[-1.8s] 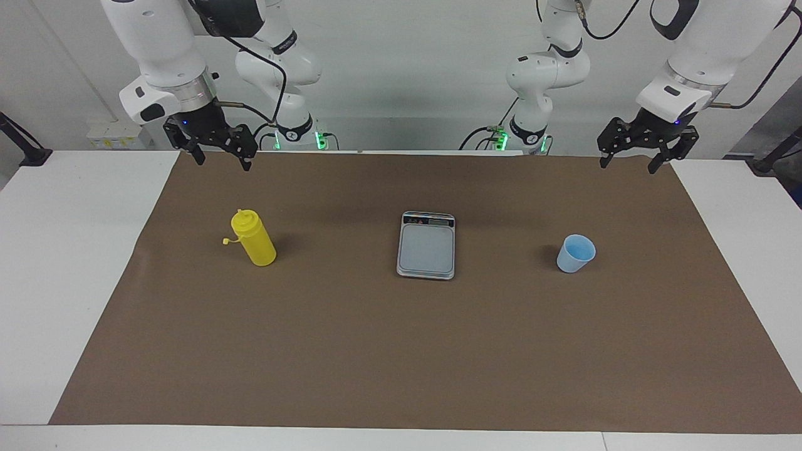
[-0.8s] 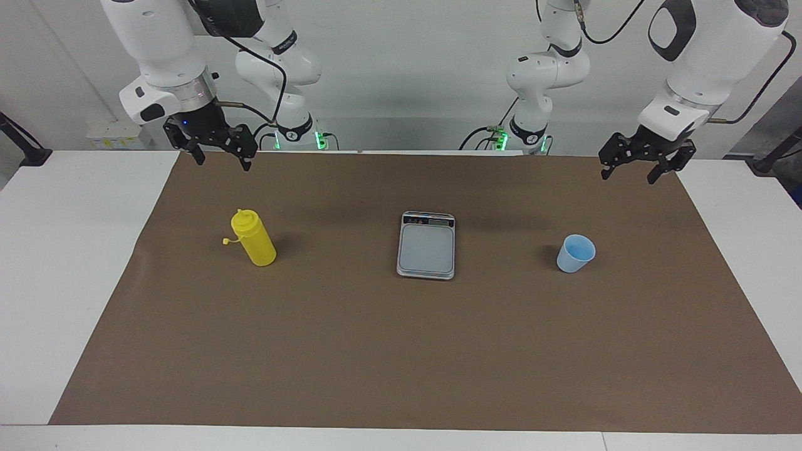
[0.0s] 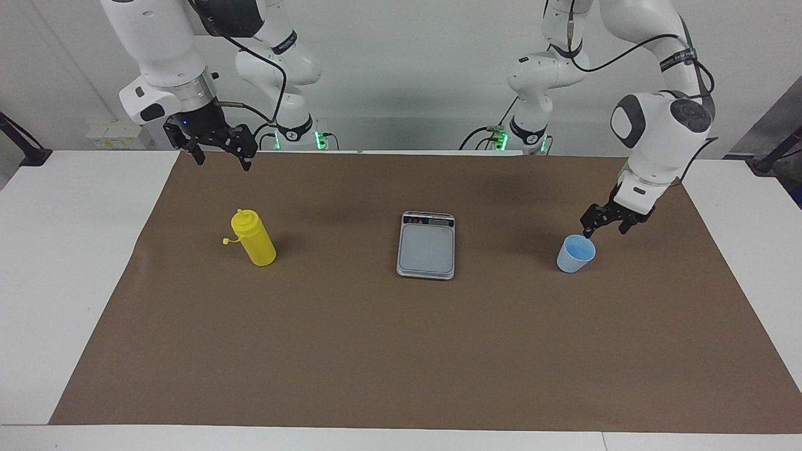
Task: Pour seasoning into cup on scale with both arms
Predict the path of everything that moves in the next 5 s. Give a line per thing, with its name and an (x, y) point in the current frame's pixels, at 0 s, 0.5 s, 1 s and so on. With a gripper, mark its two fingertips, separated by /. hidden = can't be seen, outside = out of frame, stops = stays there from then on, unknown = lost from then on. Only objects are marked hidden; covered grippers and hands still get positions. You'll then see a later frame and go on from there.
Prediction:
blue plastic cup: (575, 253) (575, 253) (575, 253) (583, 240) (546, 224) (495, 221) (445, 232) (427, 236) stops
robot's left gripper: (591, 235)/(624, 230) (580, 243)/(611, 237) (582, 248)/(596, 245) (597, 238)/(598, 238) (583, 218)/(584, 218) (502, 219)/(504, 219) (450, 233)/(452, 233) (441, 235)/(442, 235) (433, 236)/(452, 234) (482, 225)/(518, 219) (562, 190)/(603, 191)
robot's right gripper: (203, 161)/(246, 167) (203, 161)/(246, 167) (203, 161)/(246, 167) (203, 161)/(246, 167) (203, 161)/(246, 167) (203, 161)/(246, 167) (203, 161)/(246, 167) (203, 161)/(246, 167) (202, 161)/(245, 167) (199, 159)/(242, 166) (200, 172)/(231, 188)

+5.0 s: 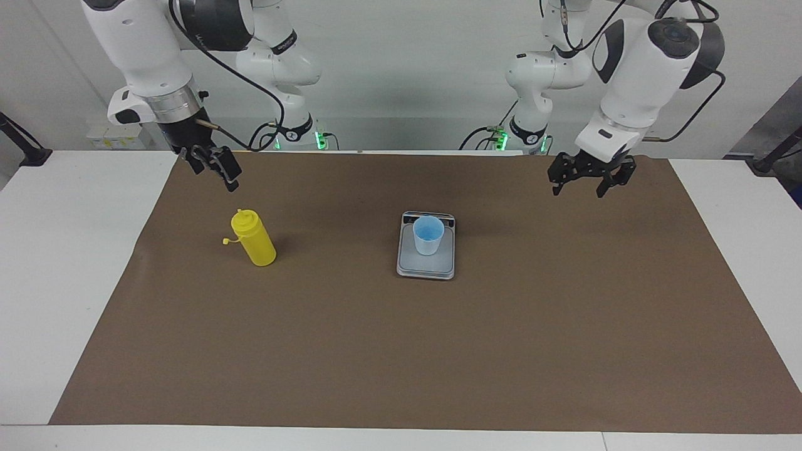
yellow squeeze bottle: (253, 238) (253, 238) (253, 238) (253, 238) (253, 238) (264, 242) (276, 246) (313, 243) (342, 245) (357, 254) (370, 252)
robot's left gripper: (557, 193)/(598, 194) (597, 155)/(642, 156) stops
robot's right gripper: (201, 171)/(233, 187) (203, 179)/(210, 205) (205, 197)/(203, 226) (220, 212)/(215, 242) (239, 223)/(232, 251) (261, 233)/(253, 258) (276, 240)/(272, 258) (312, 237)/(313, 254) (339, 238)/(340, 254) (354, 247)/(360, 261) (358, 244)/(369, 257)

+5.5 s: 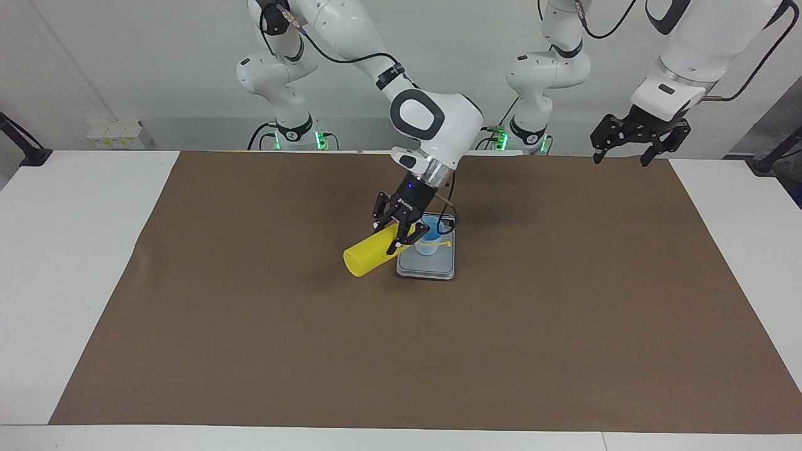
yellow squeeze bottle: (381, 249) (382, 254) (383, 256) (385, 256) (376, 247) (361, 233) (338, 223) (298, 224) (294, 228) (289, 233) (288, 233)
robot's right gripper: (373, 240)/(388, 253) (374, 249)/(389, 262) (376, 250)/(391, 262) (377, 250)/(392, 263) (375, 242)/(388, 255) (352, 222)/(361, 237) (338, 214)/(343, 230) (293, 218)/(296, 234) (294, 222)/(294, 237) (286, 216)/(286, 244) (250, 212)/(260, 237)

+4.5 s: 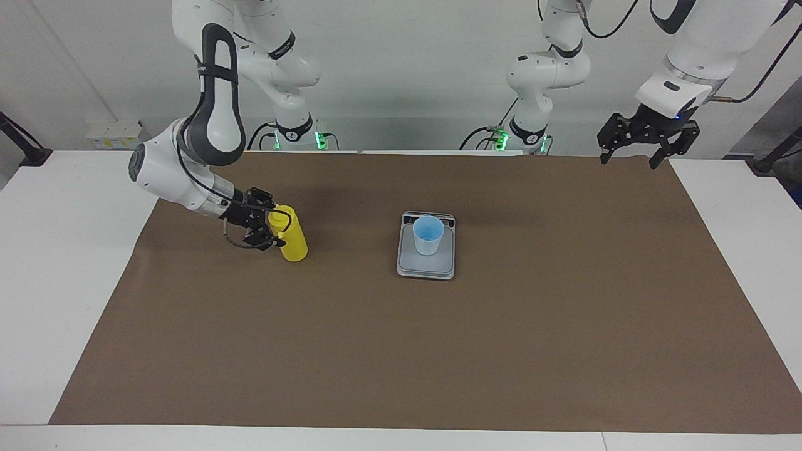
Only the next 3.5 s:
robot's right gripper: (284, 215)/(284, 244) (246, 212)/(258, 235) (220, 195)/(254, 205) (209, 174)/(252, 180) (216, 170)/(260, 172) (216, 170)/(260, 172) stops

